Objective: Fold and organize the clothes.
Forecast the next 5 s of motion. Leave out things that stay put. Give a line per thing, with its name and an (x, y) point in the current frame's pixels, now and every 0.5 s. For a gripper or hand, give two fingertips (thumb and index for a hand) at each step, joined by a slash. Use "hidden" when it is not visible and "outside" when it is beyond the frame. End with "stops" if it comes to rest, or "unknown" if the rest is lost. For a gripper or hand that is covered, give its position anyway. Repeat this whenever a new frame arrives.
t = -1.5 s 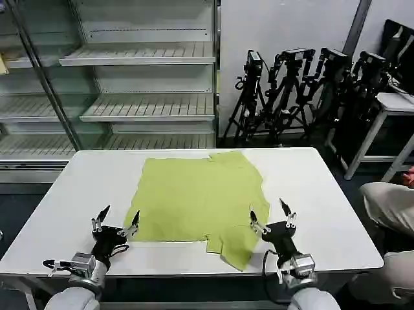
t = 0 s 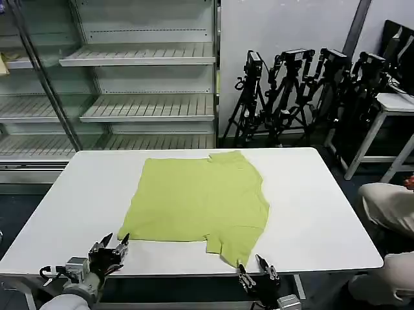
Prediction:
lime green T-shirt: (202, 203) (201, 202) (200, 200) (200, 196) (200, 189) stops
human hand: (408, 178)/(404, 183) (404, 176)/(401, 181) (401, 173)/(397, 179) (398, 172)/(395, 178) outside outside outside outside outside outside outside
robot's left gripper: (120, 234)/(121, 234) (125, 233)/(125, 233) (128, 221)/(128, 221) (130, 204)/(131, 204) (134, 194)/(135, 194) (135, 191)/(136, 191) (130, 189)/(142, 189) (121, 189)/(141, 190) (121, 196)/(142, 198) (131, 204)/(131, 204) (132, 205)/(133, 206)
robot's right gripper: (247, 259)/(247, 259) (243, 255)/(243, 255) (247, 233)/(247, 233) (247, 207)/(247, 207) (248, 191)/(248, 191) (247, 185)/(247, 185) (245, 184)/(245, 184) (243, 189)/(263, 184) (249, 205)/(270, 200) (258, 210)/(258, 210) (257, 212)/(257, 212)

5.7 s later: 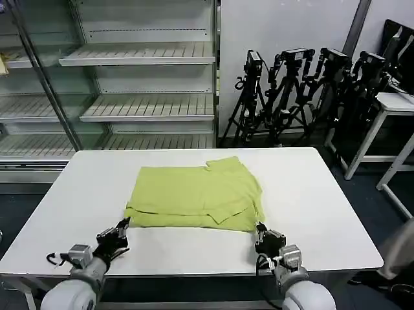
lime green T-shirt: (199, 196) (195, 211) (194, 214) (194, 216) (193, 216) (193, 216) (193, 216) (193, 216) (194, 218) (193, 220) (193, 222)
robot's left gripper: (127, 217)/(128, 217) (110, 232)/(126, 233) (91, 226)/(118, 229) (107, 197)/(131, 200) (122, 180)/(143, 183) (124, 177)/(143, 178) (135, 178)/(135, 178) (141, 180)/(142, 181) (141, 178)/(142, 178) (143, 180)/(143, 180) (138, 187)/(139, 187)
robot's right gripper: (256, 224)/(256, 224) (261, 241)/(261, 241) (258, 236)/(283, 227) (250, 194)/(273, 189) (236, 174)/(256, 171) (229, 167)/(247, 165) (236, 167)/(236, 167) (237, 169)/(237, 169) (237, 166)/(237, 166) (241, 170)/(241, 170) (241, 187)/(241, 187)

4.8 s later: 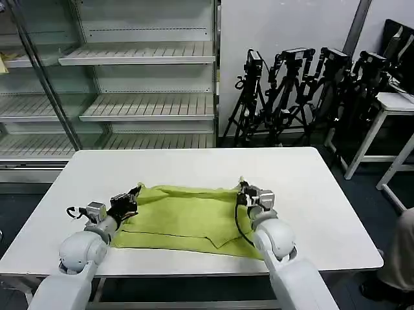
lime green T-shirt: (193, 221) (193, 225) (193, 227) (193, 228) (193, 229) (193, 229) (193, 229) (191, 229) (181, 228) (165, 227) (148, 226)
robot's left gripper: (139, 185)/(140, 185) (137, 194)/(137, 194) (139, 201)/(140, 201) (136, 206)/(137, 206) (122, 205)/(143, 210) (116, 208)/(138, 210) (130, 217)/(131, 217) (133, 220)/(133, 220) (121, 212)/(121, 212) (74, 203)/(75, 203) (88, 194)/(88, 194)
robot's right gripper: (241, 181)/(241, 181) (239, 196)/(239, 196) (242, 201)/(242, 201) (246, 205)/(246, 205) (240, 211)/(262, 205) (245, 218)/(269, 211) (248, 220)/(272, 213) (247, 219)/(272, 213) (247, 219)/(271, 212) (243, 213)/(268, 207) (247, 209)/(273, 204)

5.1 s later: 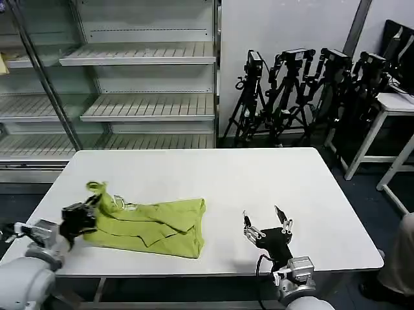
lime green T-shirt: (146, 225) (159, 226) (166, 226) (166, 227) (166, 228) (166, 228) (166, 228) (167, 228) (154, 225) (82, 220) (62, 208)
robot's left gripper: (97, 194)/(97, 194) (143, 201)/(143, 201) (174, 208)/(174, 208) (176, 205)/(197, 215) (177, 201)/(200, 209) (137, 199)/(160, 203) (125, 209)/(146, 210) (139, 218)/(140, 218) (140, 219)/(140, 219) (66, 206)/(66, 207) (52, 179)/(53, 179)
robot's right gripper: (247, 209)/(273, 204) (254, 205)/(282, 200) (281, 198)/(309, 195) (289, 194)/(317, 191) (287, 192)/(315, 189) (281, 191)/(309, 187) (278, 189)/(305, 186) (277, 190)/(304, 186) (276, 190)/(303, 187) (273, 189)/(299, 185) (271, 192)/(297, 187)

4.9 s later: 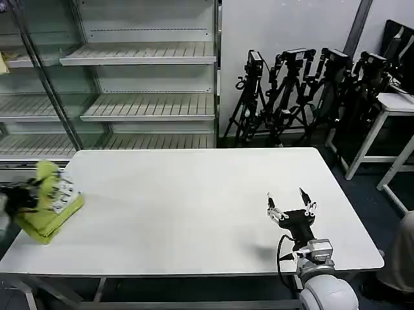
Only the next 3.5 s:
lime green T-shirt: (49, 204) (116, 226) (147, 212) (170, 222) stops
robot's left gripper: (34, 178)/(34, 178) (136, 217)/(136, 217) (157, 195)/(164, 196) (171, 184)/(194, 183) (132, 170)/(156, 171) (103, 175)/(127, 180) (99, 179)/(124, 186) (99, 181)/(123, 188)
robot's right gripper: (271, 191)/(297, 187) (272, 192)/(298, 188) (277, 188)/(304, 183) (276, 184)/(302, 180) (266, 183)/(291, 178) (249, 183)/(272, 178) (244, 184)/(267, 178) (247, 183)/(271, 177)

